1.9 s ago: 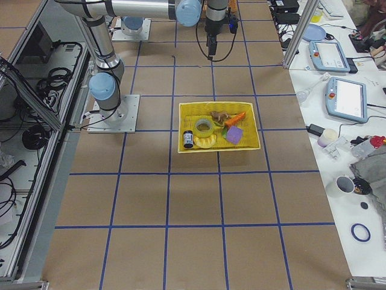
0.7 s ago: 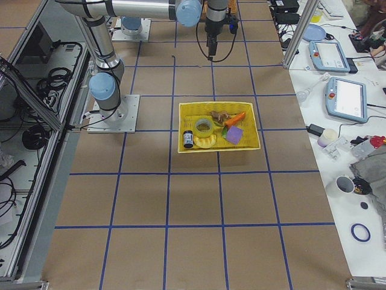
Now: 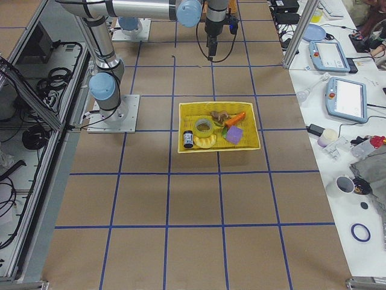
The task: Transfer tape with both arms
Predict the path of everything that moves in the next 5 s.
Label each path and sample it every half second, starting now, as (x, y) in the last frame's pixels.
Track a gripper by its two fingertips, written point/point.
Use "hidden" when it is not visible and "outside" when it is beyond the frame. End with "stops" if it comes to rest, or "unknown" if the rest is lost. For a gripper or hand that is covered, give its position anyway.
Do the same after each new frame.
yellow tape roll: (203, 127) (203, 127) (203, 127) (203, 127) (203, 127) (203, 127) (203, 127) (204, 127) (205, 124) (207, 117) (209, 86)
robot's right gripper: (209, 48)/(210, 60) (209, 48)/(210, 61) (209, 48)/(210, 61) (210, 50)/(211, 63) (219, 71)/(217, 84) (215, 99)/(210, 113) (209, 110)/(203, 122) (206, 115)/(201, 126) (204, 120)/(203, 123) (211, 110)/(210, 113) (217, 79)/(215, 81)

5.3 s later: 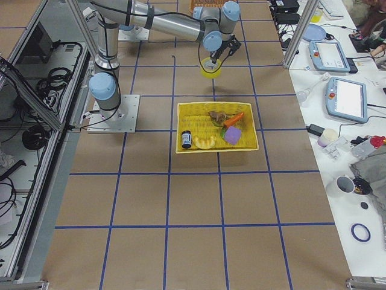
yellow tape roll: (210, 68) (202, 56) (195, 56) (194, 56) (194, 56) (194, 56) (194, 56) (194, 57) (195, 54) (199, 45) (202, 36)
robot's left gripper: outside/(207, 2) outside/(207, 2) outside/(207, 2) outside/(207, 3) (205, 5)/(204, 11) (202, 24)/(202, 31) (199, 34)/(199, 41) (197, 42)/(196, 49) (194, 47)/(193, 53) (194, 50)/(194, 51) (202, 35)/(201, 37)
robot's right gripper: (216, 62)/(214, 64) (208, 49)/(205, 51) (201, 49)/(198, 51) (208, 45)/(200, 51) (222, 49)/(213, 58) (219, 58)/(215, 69) (213, 57)/(213, 68) (211, 52)/(211, 64) stops

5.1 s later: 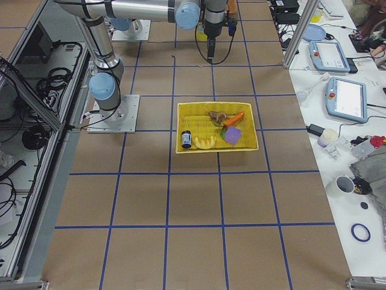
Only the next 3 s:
robot's left gripper: (205, 26)/(205, 28) (210, 1)/(209, 3) outside (210, 1)/(210, 3) outside/(211, 1) outside outside/(216, 5)

